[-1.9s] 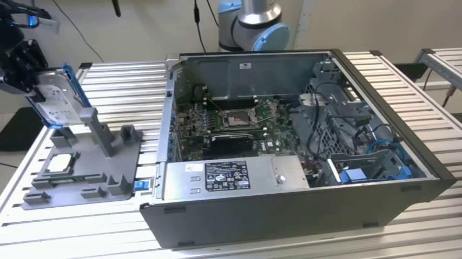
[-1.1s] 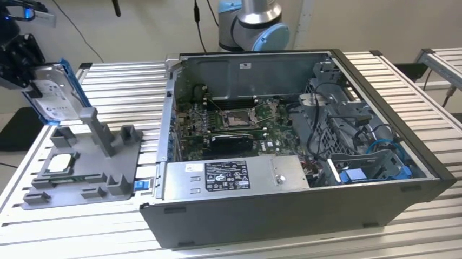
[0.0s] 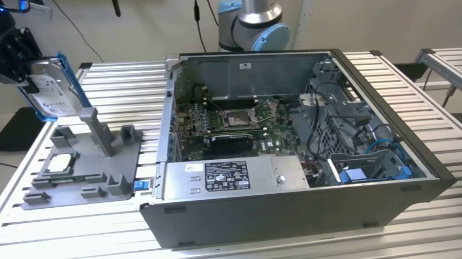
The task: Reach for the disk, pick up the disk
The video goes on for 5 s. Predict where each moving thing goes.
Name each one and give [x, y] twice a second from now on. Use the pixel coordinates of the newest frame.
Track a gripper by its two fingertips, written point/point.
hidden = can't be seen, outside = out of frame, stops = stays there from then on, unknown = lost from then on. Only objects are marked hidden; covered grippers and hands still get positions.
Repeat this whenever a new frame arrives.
hard disk in blue caddy: [53, 88] [51, 85] [49, 82] [47, 79] [45, 76] [41, 71] [38, 66] [34, 61] [30, 56] [27, 50] [23, 43]
gripper: [39, 92]/[39, 92] [38, 90]/[38, 90] [36, 87]/[36, 87] [33, 84]/[33, 84] [30, 80]/[30, 80] [27, 75]/[27, 75] [24, 70]/[24, 70] [20, 65]/[20, 65] [16, 60]/[16, 60] [12, 54]/[12, 54] [7, 47]/[7, 47]

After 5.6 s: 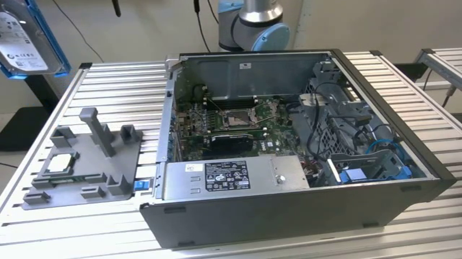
hard disk in blue caddy: [18, 36] [15, 31] [12, 26] [9, 22] [6, 17] [6, 15] [5, 15] [5, 14] [7, 14] [11, 13] [15, 13]
gripper: [2, 40]/[2, 40] outside outside outside outside outside outside outside outside outside outside

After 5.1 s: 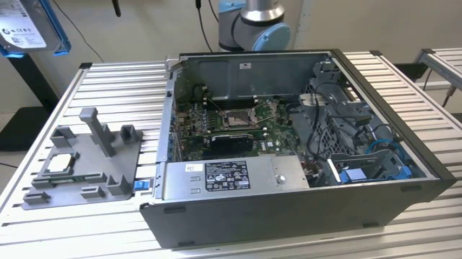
hard disk in blue caddy: [16, 13] [22, 13] [29, 13] [35, 12] [41, 12] [48, 12] [55, 12] [62, 11] [70, 11] [78, 11] [86, 11]
gripper: outside [3, 12]/[3, 12] [9, 12]/[9, 12] [15, 11]/[15, 11] [22, 11]/[22, 11] [28, 11]/[28, 11] [36, 11]/[36, 11] [44, 10]/[44, 10] [52, 10]/[52, 10] [60, 10]/[60, 10] [67, 10]/[67, 10]

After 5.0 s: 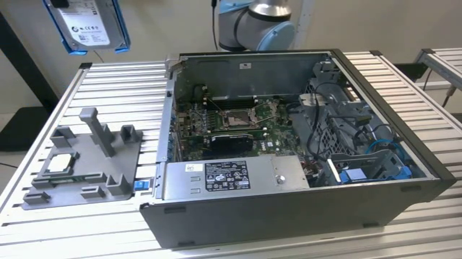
hard disk in blue caddy: [86, 11] [93, 11] [100, 10] [108, 10] [116, 10] [126, 10] [135, 10] [145, 9] [155, 9] [165, 8] [174, 8]
gripper: [67, 10]/[67, 10] [75, 9]/[75, 9] [83, 9]/[83, 9] [90, 9]/[90, 9] [98, 9]/[98, 9] [108, 8]/[108, 8] [118, 8]/[118, 8] [128, 8]/[128, 8] [139, 7]/[139, 7] [149, 7]/[149, 7] [158, 7]/[158, 7]

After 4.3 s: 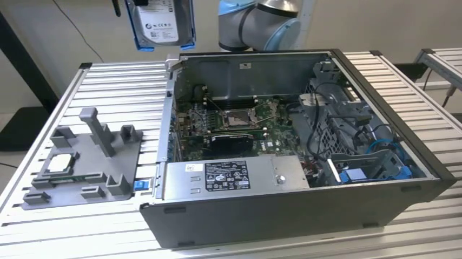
hard disk in blue caddy: [161, 9] [170, 8] [180, 8] [188, 8] [197, 7] [205, 7] [214, 7] [222, 7] [230, 6] [238, 6] [246, 6]
gripper: [145, 7]/[145, 7] [154, 7]/[154, 7] [164, 7]/[164, 7] [173, 6]/[173, 6] [182, 6]/[182, 6] [191, 6]/[191, 6] [200, 6]/[200, 6] [208, 5]/[208, 5] [217, 5]/[217, 5] [225, 5]/[225, 5] [233, 5]/[233, 5]

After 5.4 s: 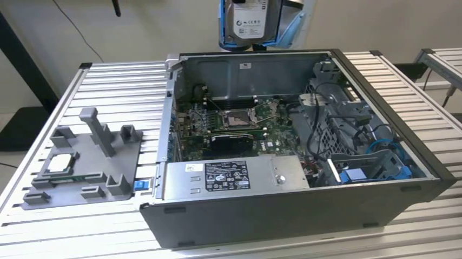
hard disk in blue caddy: [252, 6] [260, 6] [269, 6] [276, 5] [281, 5] [284, 5] [291, 5] [299, 4] [308, 4] [316, 4] [325, 4]
gripper: [239, 5]/[239, 5] [247, 4]/[247, 4] [255, 4]/[255, 4] [262, 4]/[262, 4] [267, 4]/[267, 4] [271, 5]/[271, 5] [275, 5]/[275, 5] [285, 4]/[285, 4] [296, 4]/[296, 4] [307, 4]/[307, 4] [318, 4]/[318, 4]

